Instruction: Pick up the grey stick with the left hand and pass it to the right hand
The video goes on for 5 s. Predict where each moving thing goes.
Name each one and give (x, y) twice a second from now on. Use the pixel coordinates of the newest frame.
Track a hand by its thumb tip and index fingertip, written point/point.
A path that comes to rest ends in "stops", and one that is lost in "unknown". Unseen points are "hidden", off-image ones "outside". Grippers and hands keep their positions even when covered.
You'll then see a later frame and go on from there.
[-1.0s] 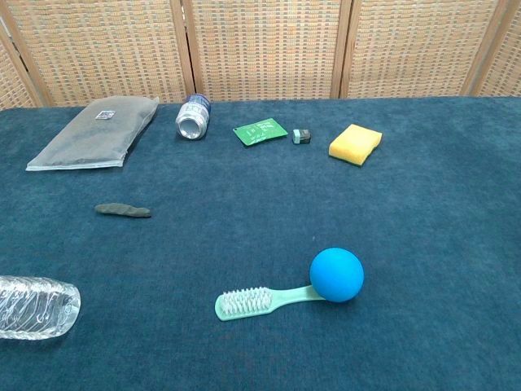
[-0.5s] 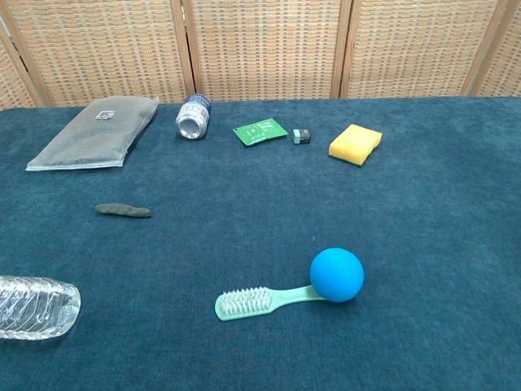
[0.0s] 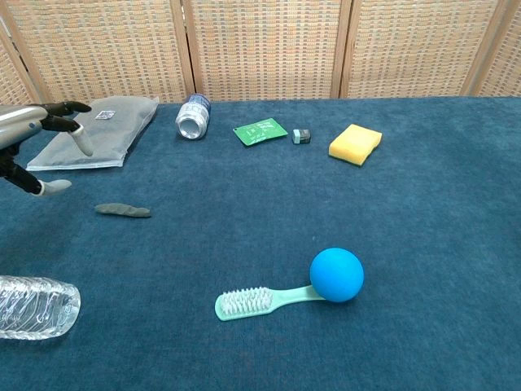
grey putty stick: (123, 210) (123, 210) (123, 210) (125, 211) (125, 211) (125, 210) (129, 196) (177, 156) (273, 117) (334, 117) (361, 124)
left robot hand: (70, 183)/(90, 154) (86, 200)/(99, 186) (100, 213)/(110, 200) (108, 215)/(116, 204) (110, 215)/(115, 205) (112, 214)/(116, 205) (115, 200)/(119, 191) (161, 169)/(164, 158) (257, 143)/(258, 132) (315, 144)/(315, 134) (340, 152)/(339, 142)
right robot hand: outside outside outside outside outside outside outside outside (487, 99)/(454, 41) (422, 102)/(385, 42) (388, 121)/(366, 81)

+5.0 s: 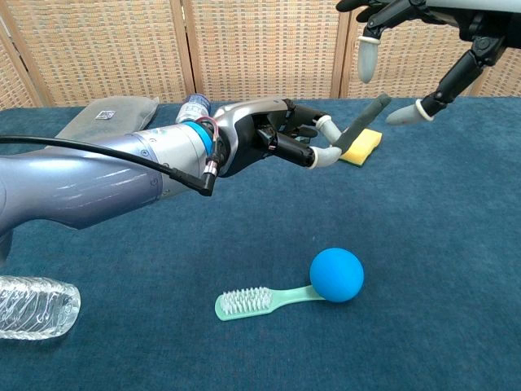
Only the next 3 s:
grey putty stick: (361, 124) (362, 125) (362, 123) (363, 120) (364, 118) (348, 106) (407, 103)
left robot hand: (340, 152)/(339, 142) (341, 152)/(339, 142) (343, 152)/(340, 142) (342, 150)/(339, 141) (336, 146)/(333, 138) (288, 143)/(286, 136) (194, 130)/(193, 123)
right robot hand: (388, 121)/(366, 81) (380, 116)/(368, 86) (375, 115)/(371, 93) (376, 111)/(378, 94) (381, 106)/(386, 92) (397, 83)/(405, 70) (430, 64)/(442, 52)

